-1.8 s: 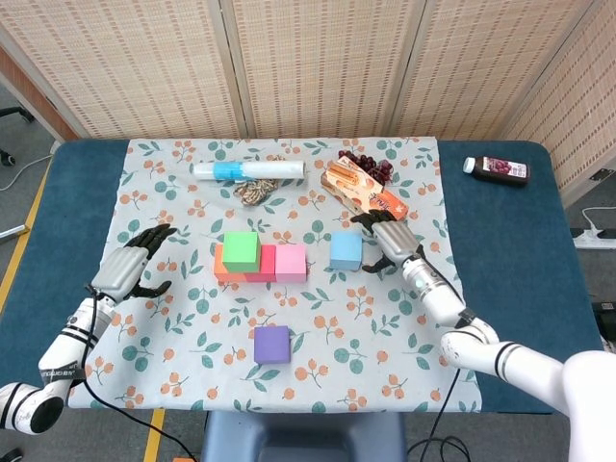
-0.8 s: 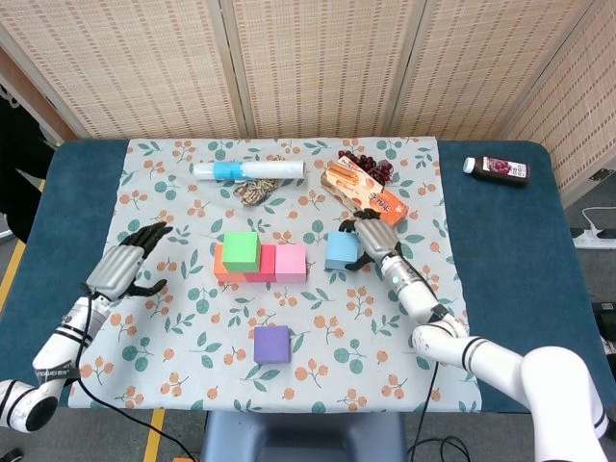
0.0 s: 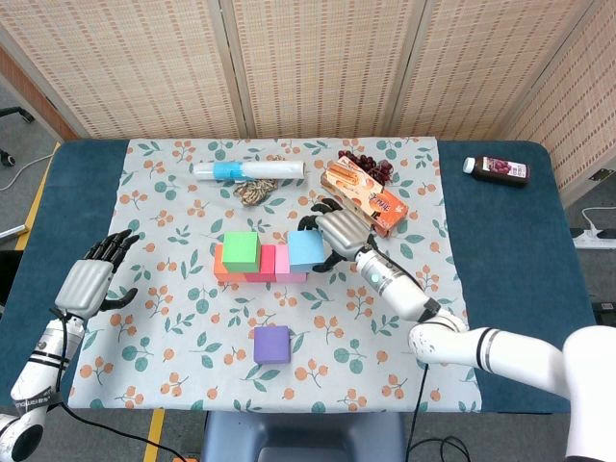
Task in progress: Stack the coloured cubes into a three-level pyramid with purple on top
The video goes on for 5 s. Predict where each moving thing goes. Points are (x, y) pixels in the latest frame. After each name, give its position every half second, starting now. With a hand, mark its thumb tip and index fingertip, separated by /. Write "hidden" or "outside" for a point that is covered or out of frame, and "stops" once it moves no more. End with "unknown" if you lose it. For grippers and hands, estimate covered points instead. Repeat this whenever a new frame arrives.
light blue cube: (306, 251) (288, 254) (281, 251) (275, 252) stops
left robot hand: (136, 289)/(139, 236) (140, 297)/(143, 244) (141, 299)/(145, 246) stops
right robot hand: (313, 269)/(298, 230) (295, 270)/(282, 232) (288, 268)/(275, 229) (283, 269)/(270, 230) (283, 269)/(270, 230) (283, 268)/(271, 230) (281, 269)/(270, 230) (279, 268)/(269, 230) (279, 268)/(268, 230) (278, 268)/(267, 229) (278, 268)/(265, 221)

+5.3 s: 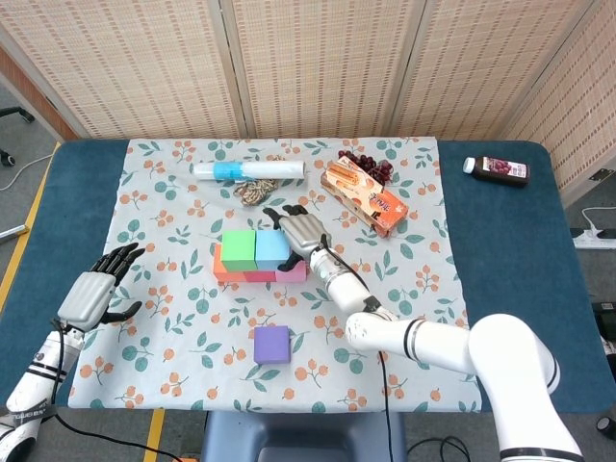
left robot hand: (141, 302)/(144, 250) (143, 300)/(147, 247) (143, 299)/(148, 246) (142, 300)/(147, 248) (141, 301)/(146, 249) (141, 301)/(146, 249) (141, 301)/(146, 249) (140, 301)/(145, 249) (155, 316)/(166, 271) (199, 352)/(225, 309) (244, 366)/(274, 320)
right robot hand: (278, 268)/(263, 210) (279, 268)/(262, 209) (294, 259)/(279, 198) (302, 251)/(289, 190) (296, 251)/(284, 191) (290, 252)/(277, 194) (288, 253)/(276, 195) (290, 254)/(276, 195) (318, 253)/(306, 190) (380, 258)/(376, 187) (426, 265)/(431, 193)

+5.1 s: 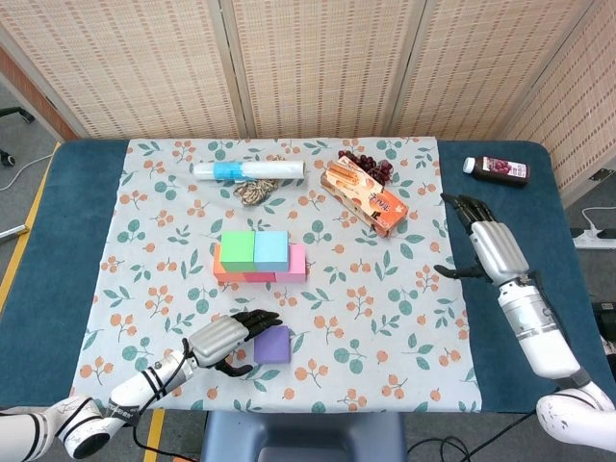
purple cube: (271, 345) (272, 344) (268, 332) (256, 283) (237, 230) (248, 237) stops
left robot hand: (252, 368)/(282, 321) (268, 363)/(293, 319) (263, 350)/(284, 312) (251, 302)/(268, 265) (231, 246)/(247, 211) (242, 252)/(264, 221) stops
right robot hand: (434, 267)/(441, 194) (444, 268)/(450, 196) (448, 269)/(457, 197) (452, 270)/(465, 198) (452, 265)/(469, 192) (462, 261)/(484, 188) stops

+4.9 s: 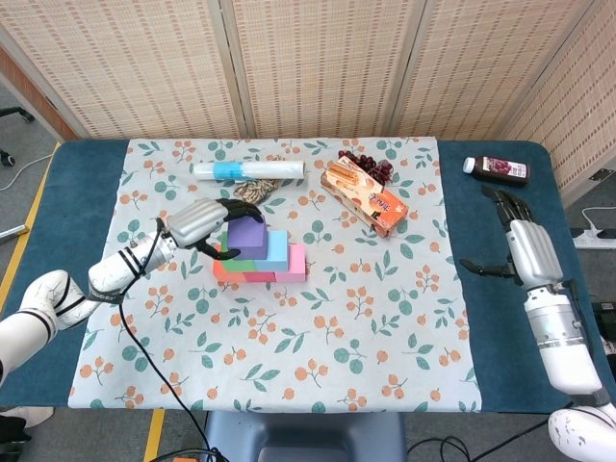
left robot hand: (240, 251)/(262, 222) (238, 251)/(263, 218) (239, 254)/(265, 214) (230, 242)/(252, 195) (194, 239)/(207, 192) (214, 254)/(234, 202) (233, 255)/(258, 205) (242, 252)/(264, 212) (245, 250)/(264, 215) stops
right robot hand: (459, 260)/(481, 188) (461, 261)/(483, 188) (463, 261)/(485, 189) (465, 260)/(488, 187) (468, 261)/(489, 189) (467, 254)/(486, 177) (472, 254)/(492, 177) (475, 254)/(496, 179) (479, 253)/(501, 180) stops

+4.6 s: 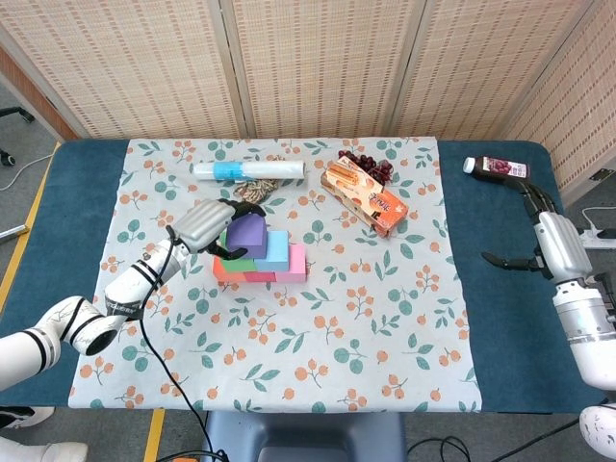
left robot hand: (246, 250)/(265, 216) (250, 252)/(268, 217) (251, 253)/(269, 216) (249, 256)/(271, 210) (247, 255)/(269, 203) (208, 245)/(221, 188) (155, 252)/(159, 203) (162, 283)/(166, 252) (187, 291)/(186, 263) (195, 297)/(193, 267) (201, 297)/(201, 268)
right robot hand: (482, 254)/(503, 180) (484, 254)/(505, 181) (483, 254)/(504, 181) (483, 253)/(505, 181) (485, 253)/(508, 180) (479, 262)/(498, 189) (445, 280)/(450, 213) (393, 287)/(388, 235) (356, 282)/(355, 244) (328, 292)/(329, 254) (312, 292)/(316, 256)

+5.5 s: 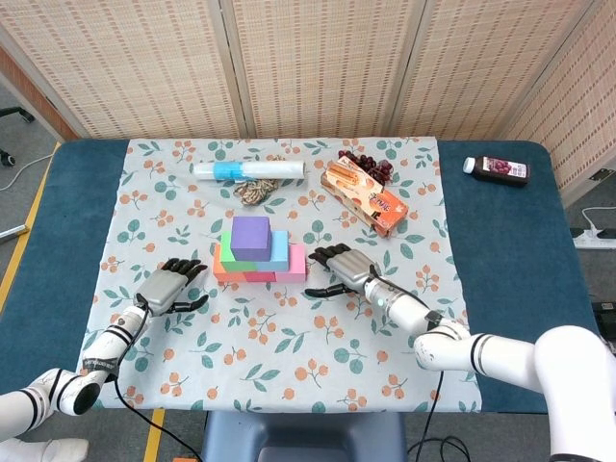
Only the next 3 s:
left robot hand: (208, 295)/(207, 267) (213, 295)/(211, 266) (213, 294)/(211, 265) (190, 286)/(188, 256) (125, 290)/(113, 250) (92, 315)/(73, 268) (89, 336)/(66, 287)
right robot hand: (305, 291)/(308, 256) (300, 291)/(304, 255) (300, 291)/(304, 255) (319, 284)/(322, 246) (419, 286)/(433, 228) (496, 321)/(524, 256) (525, 355)/(562, 292)

